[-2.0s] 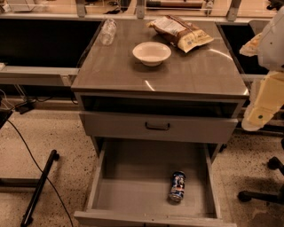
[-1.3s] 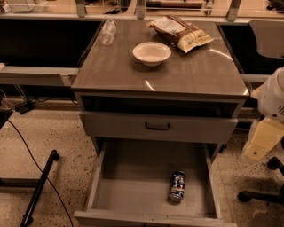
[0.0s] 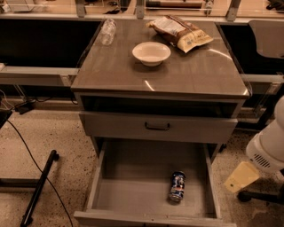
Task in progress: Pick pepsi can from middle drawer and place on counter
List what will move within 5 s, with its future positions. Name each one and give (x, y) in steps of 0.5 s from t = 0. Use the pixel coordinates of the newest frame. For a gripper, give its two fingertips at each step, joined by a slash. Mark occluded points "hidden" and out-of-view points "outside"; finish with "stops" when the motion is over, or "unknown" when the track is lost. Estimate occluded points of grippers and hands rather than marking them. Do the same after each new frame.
robot gripper: (227, 188)/(249, 144) (220, 188)/(249, 147) (202, 184)/(231, 149) (187, 182)/(216, 148) (180, 180)/(210, 147) (161, 191)/(187, 155) (146, 200)/(172, 163) (150, 202)/(175, 165) (162, 206)/(185, 171) (163, 208)/(185, 173) (164, 210)/(185, 175)

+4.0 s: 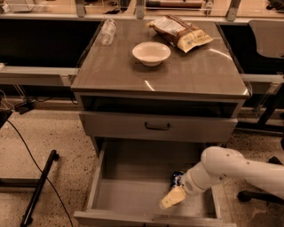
robot gripper: (162, 206)/(185, 171) (163, 208)/(185, 173) (164, 210)/(185, 175) (164, 212)/(185, 177) (168, 211)/(187, 174) (171, 209)/(188, 171) (171, 209)/(185, 170) (171, 208)/(182, 168) (171, 206)/(182, 167) (172, 203)/(183, 165) (172, 202)/(182, 166)

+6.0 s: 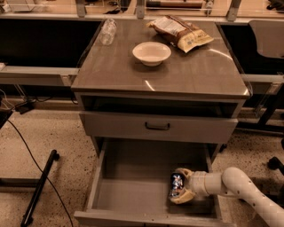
blue pepsi can: (177, 187) (177, 186) (177, 184) (182, 168) (192, 151) (197, 139) (197, 137) (194, 110) (191, 87) (186, 67) (190, 55)
robot gripper: (171, 200)/(177, 170) (172, 204)/(177, 169) (172, 204)/(177, 166) (178, 190)/(182, 148) (186, 174)/(190, 129) (190, 162)/(196, 116) (189, 159)/(197, 113) (186, 131)/(196, 87) (181, 105)/(194, 65) (175, 81)/(190, 44) (176, 66)/(198, 35)

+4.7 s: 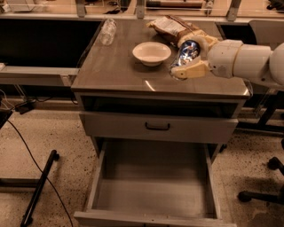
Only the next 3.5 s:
blue pepsi can: (185, 60) (192, 56) (197, 58) (196, 63) (195, 68) (196, 67) (199, 62) (200, 63)
robot gripper: (173, 72)/(189, 38) (178, 66)/(200, 36) (183, 65)/(205, 40) (183, 69)/(204, 46) (183, 73)/(204, 52) (182, 74)/(206, 51) (182, 77)/(214, 48) (182, 77)/(214, 48)

